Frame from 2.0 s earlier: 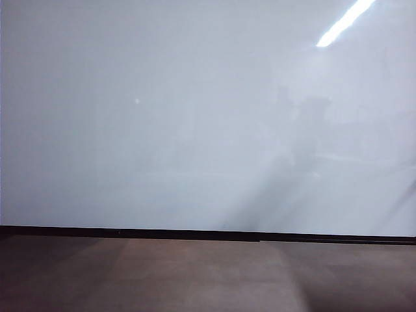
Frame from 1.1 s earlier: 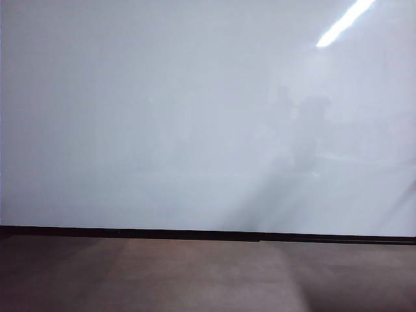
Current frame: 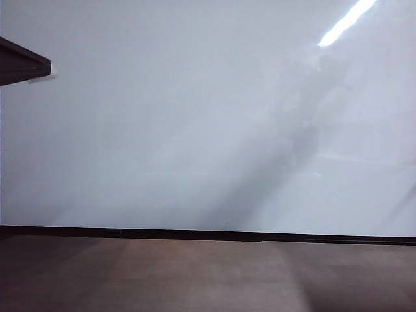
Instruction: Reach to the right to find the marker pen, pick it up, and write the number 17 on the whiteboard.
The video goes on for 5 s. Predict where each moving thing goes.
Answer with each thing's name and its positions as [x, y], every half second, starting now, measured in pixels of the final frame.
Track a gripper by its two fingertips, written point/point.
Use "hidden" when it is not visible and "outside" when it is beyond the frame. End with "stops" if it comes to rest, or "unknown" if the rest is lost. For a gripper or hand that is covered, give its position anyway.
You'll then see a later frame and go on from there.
left gripper: [51, 62]/[51, 73] [51, 62]/[51, 73] [51, 62]/[51, 73] [51, 62]/[51, 73] [51, 62]/[51, 73] [51, 62]/[51, 73] [51, 62]/[51, 73] [51, 62]/[51, 73] [16, 81]/[16, 90] [5, 70]/[5, 80] outside

